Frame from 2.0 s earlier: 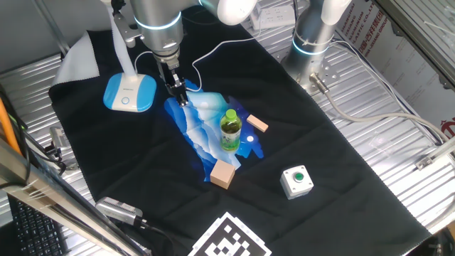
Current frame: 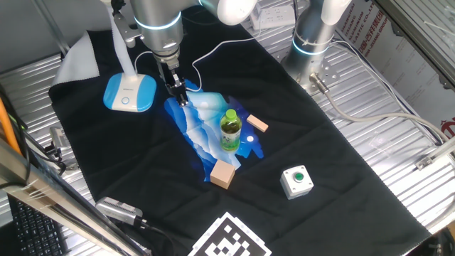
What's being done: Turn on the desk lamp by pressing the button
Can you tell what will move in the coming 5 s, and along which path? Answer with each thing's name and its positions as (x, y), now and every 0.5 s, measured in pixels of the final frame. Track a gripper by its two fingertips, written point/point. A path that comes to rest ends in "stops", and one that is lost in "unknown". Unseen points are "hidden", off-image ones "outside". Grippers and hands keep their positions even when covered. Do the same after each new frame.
gripper: (182, 105)/(169, 82) (182, 104)/(169, 84) (180, 100)/(172, 91) (176, 96)/(176, 96) stops

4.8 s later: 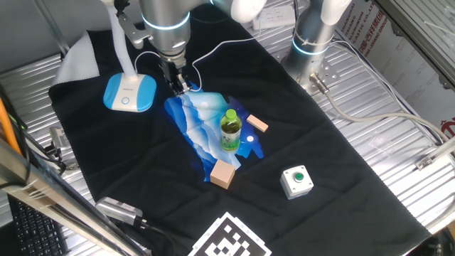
gripper: (178, 94)/(178, 94) (171, 103)/(171, 103) (160, 109)/(160, 109) (147, 110)/(147, 110) (140, 113)/(140, 113) (136, 114)/(136, 114) (136, 111)/(136, 111) (136, 108)/(136, 108) (135, 109)/(135, 109) stops

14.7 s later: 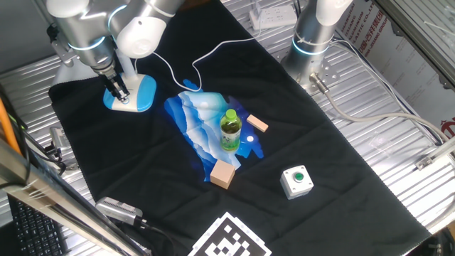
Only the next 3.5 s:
gripper: (123, 101)/(123, 101) (124, 102)/(124, 102) (124, 102)/(124, 102) (125, 102)/(125, 102) (125, 103)/(125, 103) (125, 104)/(125, 104) (126, 104)/(126, 104) (136, 108)/(136, 108)

